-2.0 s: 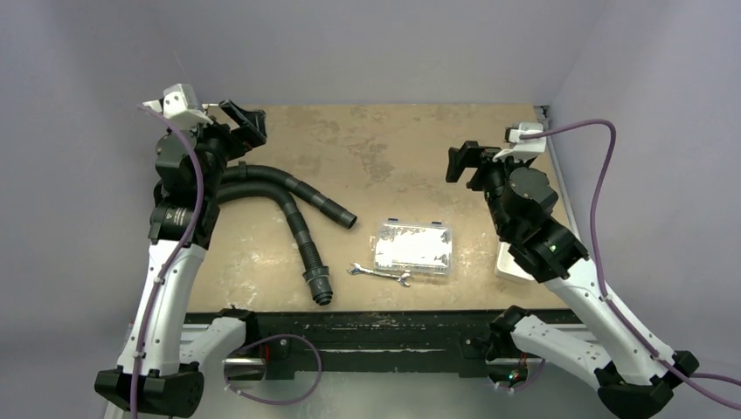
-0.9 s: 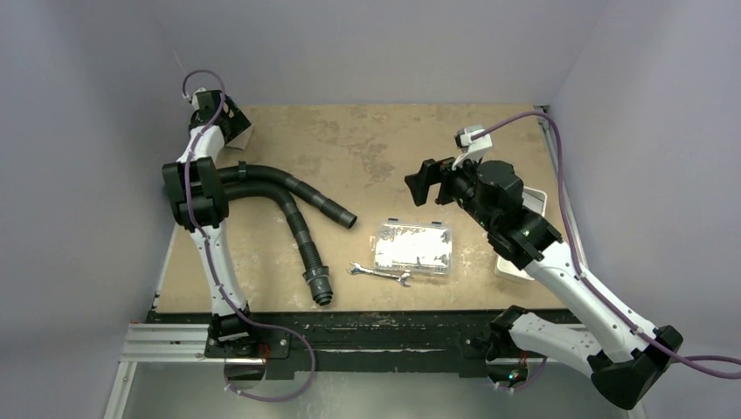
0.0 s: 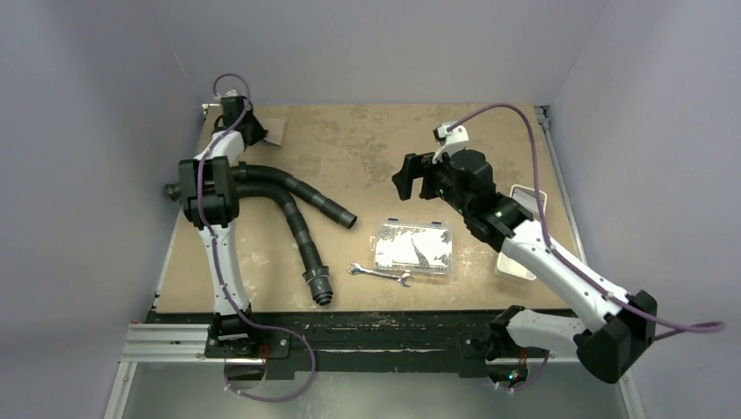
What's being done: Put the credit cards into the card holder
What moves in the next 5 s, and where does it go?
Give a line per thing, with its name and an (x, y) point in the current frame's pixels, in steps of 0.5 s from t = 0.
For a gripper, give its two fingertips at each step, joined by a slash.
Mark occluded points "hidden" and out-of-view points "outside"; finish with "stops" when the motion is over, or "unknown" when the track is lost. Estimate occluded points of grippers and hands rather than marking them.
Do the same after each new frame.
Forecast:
beige card holder: (272, 132) (387, 176) (385, 178) (383, 179) (383, 177) (383, 174) (385, 173) (387, 172) (385, 177) stops
robot's left gripper: (265, 136)/(267, 135) (380, 171)/(382, 170) (368, 179)/(381, 176) (359, 179)/(372, 177) (367, 179)/(369, 178) (369, 182)/(371, 181) (371, 183)/(375, 181) (357, 182)/(375, 178) (363, 169)/(379, 166) (368, 176)/(377, 174) (370, 179)/(378, 177)
robot's right gripper: (395, 176)/(427, 168) (385, 167)/(416, 166) (399, 175)/(416, 181) (394, 177)/(408, 183) (391, 176)/(404, 184) (388, 169)/(396, 178) (388, 167)/(390, 170) (390, 170)/(391, 171) (385, 174)/(386, 174) stops

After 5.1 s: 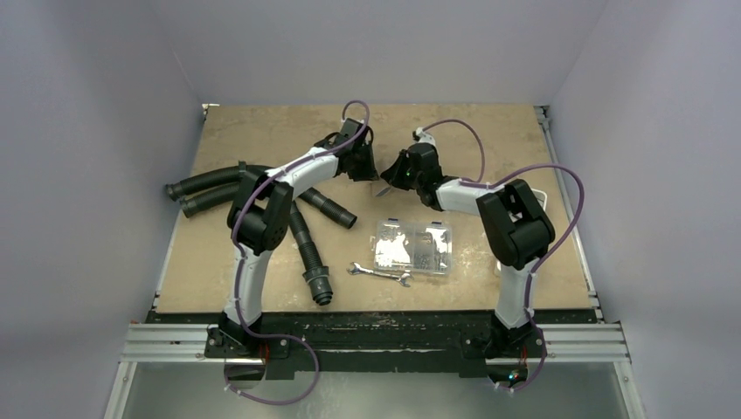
beige card holder: (384, 181) (385, 182) (386, 182) (386, 182) (386, 182) (385, 182) (383, 181) (382, 181) (385, 182) (384, 183) (373, 190)
robot's left gripper: (371, 178)/(376, 177) (360, 182)/(362, 182) (363, 183)/(378, 181) (366, 174)/(382, 172) (375, 178)/(386, 177) (374, 181)/(384, 180) (370, 178)/(372, 177) (351, 184)/(358, 182) (356, 183)/(373, 181) (367, 166)/(387, 166) (349, 188)/(363, 188)
robot's right gripper: (386, 176)/(387, 176) (391, 178)/(392, 179) (391, 178)/(392, 179) (391, 178)/(392, 179) (390, 178)/(391, 178) (390, 178)/(391, 178) (389, 178)/(390, 179) (388, 179)/(390, 180) (393, 183)/(411, 184) (392, 189)/(407, 188) (392, 190)/(407, 188)

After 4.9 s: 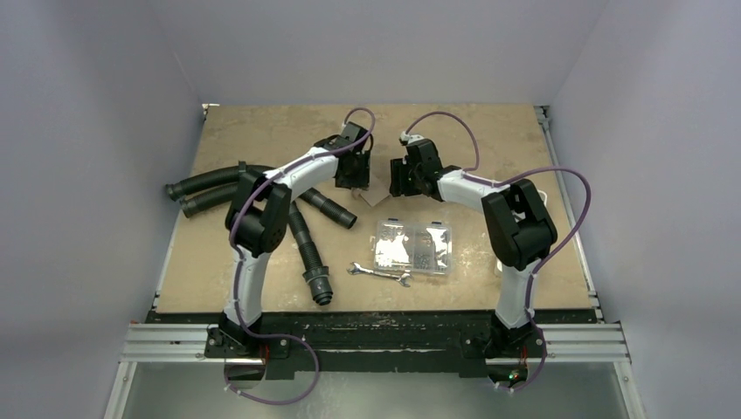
beige card holder: (373, 190) (373, 191) (373, 191) (371, 191) (369, 191) (372, 190) (384, 188) (388, 179) stops
robot's left gripper: (351, 187)/(365, 187) (348, 186)/(368, 186) (350, 185)/(365, 185) (347, 190)/(363, 190) (348, 195)/(354, 195) (355, 196)/(357, 196) (362, 200)/(364, 200) stops
robot's right gripper: (392, 190)/(407, 188) (391, 193)/(407, 190) (375, 186)/(388, 182) (365, 191)/(379, 186) (364, 199)/(382, 189) (376, 191)/(383, 189) (401, 176)/(413, 176) (393, 179)/(415, 173) (376, 195)/(397, 182) (384, 178)/(403, 170) (419, 151)/(443, 149)

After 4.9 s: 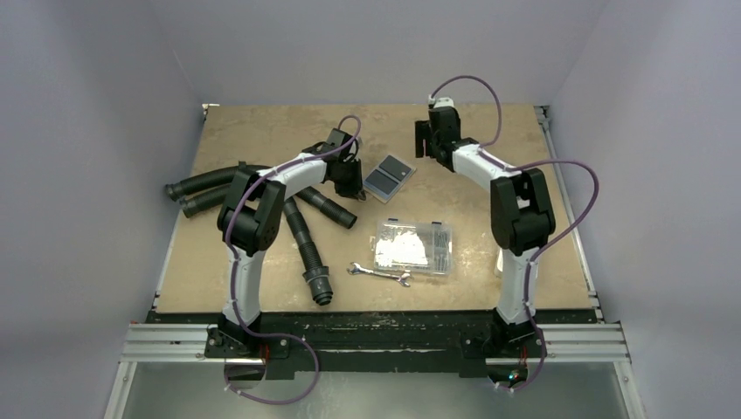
beige card holder: (388, 178) (388, 178) (388, 178) (387, 178) (378, 174) (373, 172) (389, 181) (401, 189) stops
robot's left gripper: (362, 198)/(365, 197) (362, 198)/(364, 197) (362, 198)/(364, 197) (362, 198)/(364, 197) (362, 198)/(365, 197) (363, 198)/(365, 197) (374, 203)/(376, 203) stops
robot's right gripper: (421, 148)/(445, 146) (377, 179)/(397, 164) (381, 191)/(400, 174) (381, 193)/(400, 177) (385, 187)/(404, 172) (389, 144)/(413, 139) (393, 162)/(412, 162) (393, 186)/(411, 184) (398, 199)/(420, 189) (396, 210)/(417, 198) (397, 195)/(414, 189)

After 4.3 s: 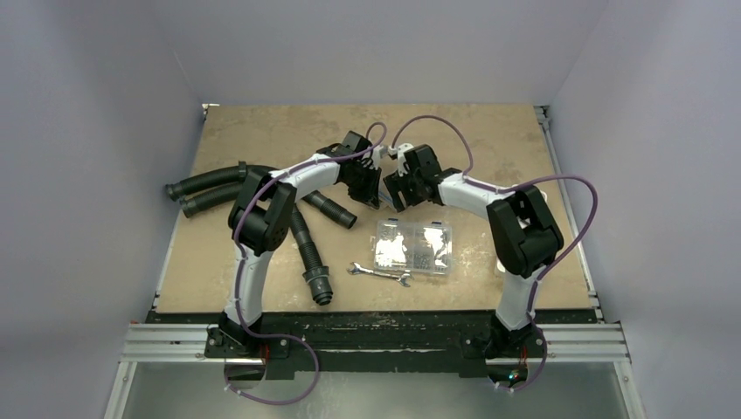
robot's left gripper: (376, 206)/(378, 206) (376, 205)/(378, 206) (376, 205)/(378, 206) (376, 205)/(378, 206) (376, 206)/(378, 206) (372, 202)/(374, 203) (364, 189)/(367, 190) (341, 188)/(361, 191) (342, 182)/(367, 186) (366, 179)/(393, 184) (380, 185)/(406, 192)
robot's right gripper: (396, 204)/(417, 194) (398, 203)/(416, 196) (397, 178)/(414, 175) (393, 180)/(411, 177) (393, 167)/(418, 166) (391, 172)/(408, 171) (369, 191)/(377, 192) (397, 157)/(412, 159) (396, 171)/(406, 173) (434, 163)/(456, 166) (520, 186)/(545, 213)

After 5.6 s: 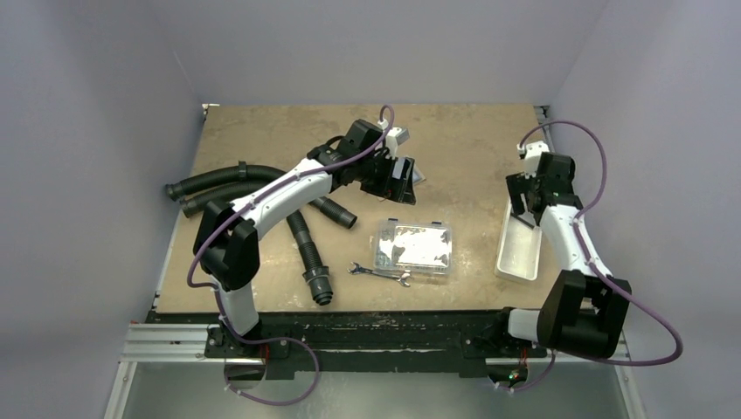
robot's right gripper: (524, 204)/(558, 196) (523, 225)/(548, 208) (522, 224)/(544, 205) (528, 216)/(547, 199) (525, 218)/(543, 201) (530, 214)/(539, 206) (533, 211)/(537, 207) (536, 209)/(537, 208) (534, 212)/(535, 211) stops

